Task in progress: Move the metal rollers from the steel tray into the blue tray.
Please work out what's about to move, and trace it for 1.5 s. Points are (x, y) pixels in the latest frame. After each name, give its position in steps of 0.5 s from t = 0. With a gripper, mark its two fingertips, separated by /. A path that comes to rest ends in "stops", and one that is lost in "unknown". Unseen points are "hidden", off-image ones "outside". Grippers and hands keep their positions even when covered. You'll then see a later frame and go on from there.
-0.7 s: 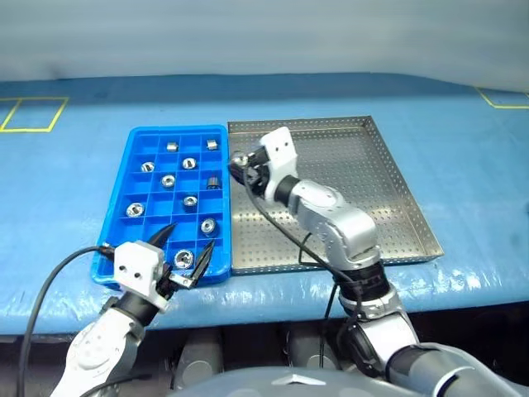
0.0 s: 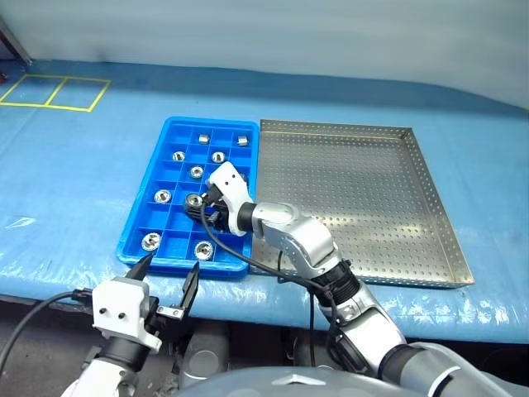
metal roller: (193, 202) (184, 209) (196, 203) (188, 220)
left gripper: (153, 253)/(198, 262) (143, 264)/(191, 270) (153, 251)/(199, 260) (155, 234)/(200, 247)
right gripper: (184, 208)/(199, 197) (176, 215)/(191, 204) (189, 210)/(203, 198) (200, 207)/(225, 187)

